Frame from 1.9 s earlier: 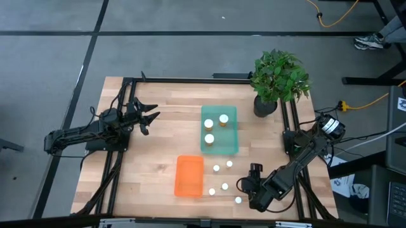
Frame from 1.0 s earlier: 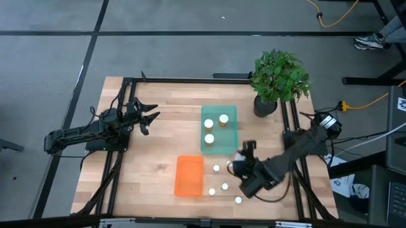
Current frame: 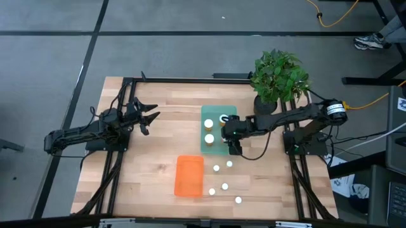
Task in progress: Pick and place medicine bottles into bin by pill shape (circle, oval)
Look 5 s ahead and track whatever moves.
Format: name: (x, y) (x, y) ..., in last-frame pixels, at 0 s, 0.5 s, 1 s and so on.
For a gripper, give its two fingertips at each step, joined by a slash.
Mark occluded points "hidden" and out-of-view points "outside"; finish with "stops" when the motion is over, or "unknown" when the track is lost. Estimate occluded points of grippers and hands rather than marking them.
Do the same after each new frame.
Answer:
robot's left gripper: (158, 106)/(160, 112) (158, 106)/(160, 112) (158, 106)/(160, 112) (158, 106)/(160, 112) (158, 106)/(160, 112) (158, 106)/(160, 112) (166, 117)/(165, 125) (208, 141)/(206, 150) (220, 157)/(218, 166) (219, 161)/(217, 169) (214, 160)/(213, 168)
robot's right gripper: (225, 142)/(224, 134) (223, 143)/(222, 133) (215, 138)/(217, 128) (228, 157)/(228, 147) (237, 160)/(239, 150) (242, 166)/(242, 155) (240, 164)/(242, 153) (253, 157)/(255, 146) (262, 168)/(260, 158) stops

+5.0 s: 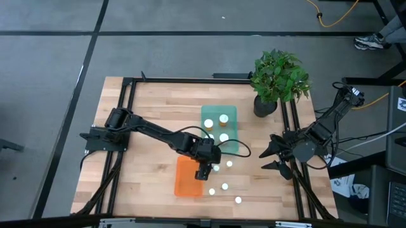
robot's left gripper: (214, 160)/(213, 168) (213, 160)/(212, 168) (214, 162)/(213, 169) (217, 163)/(215, 171) (220, 164)/(218, 172) (221, 164)/(219, 172) (219, 164)/(217, 172) (219, 164)/(217, 172) (219, 166)/(218, 170) (212, 160)/(211, 164) (196, 163)/(194, 167)

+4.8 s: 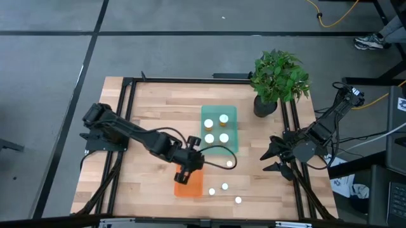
robot's left gripper: (200, 161)/(199, 165) (197, 163)/(195, 167) (197, 163)/(196, 167) (197, 161)/(195, 169) (201, 158)/(198, 168) (190, 145)/(188, 155) (185, 137)/(186, 146) stops
robot's right gripper: (263, 170)/(261, 160) (263, 170)/(261, 160) (263, 170)/(261, 160) (263, 170)/(260, 160) (263, 170)/(260, 160) (262, 170)/(259, 161) (256, 160)/(255, 150) (245, 169)/(245, 158) (238, 169)/(240, 159) (230, 170)/(231, 160) (228, 169)/(229, 161)

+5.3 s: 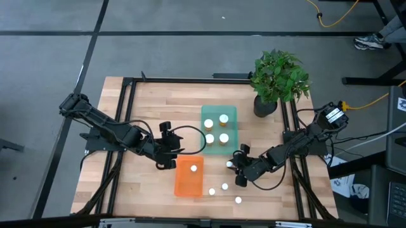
small white-capped bottle: (229, 165) (223, 169) (209, 172) (193, 175) (184, 177) stops
robot's right gripper: (228, 167)/(229, 162) (223, 170)/(224, 166) (207, 171)/(206, 165) (190, 182)/(189, 177) (184, 179)/(183, 173) (184, 180)/(183, 175) (184, 178)/(184, 173) (183, 177)/(183, 170) (188, 174)/(188, 166) (230, 172)/(231, 164) (252, 201)/(252, 193)

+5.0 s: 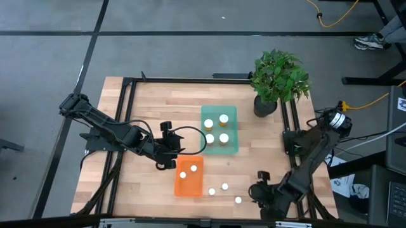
small white-capped bottle: (238, 200) (238, 200) (238, 200) (237, 200) (236, 200) (235, 200) (226, 197) (210, 191) (195, 185) (186, 179) (185, 177)
robot's right gripper: (252, 200)/(252, 192) (247, 199)/(246, 192) (243, 202)/(241, 194) (239, 204)/(236, 196) (236, 205)/(234, 197) (235, 206)/(233, 198) (232, 204)/(230, 199) (209, 182)/(208, 177) (192, 182)/(191, 177) (184, 179)/(183, 174) (184, 179)/(184, 174)

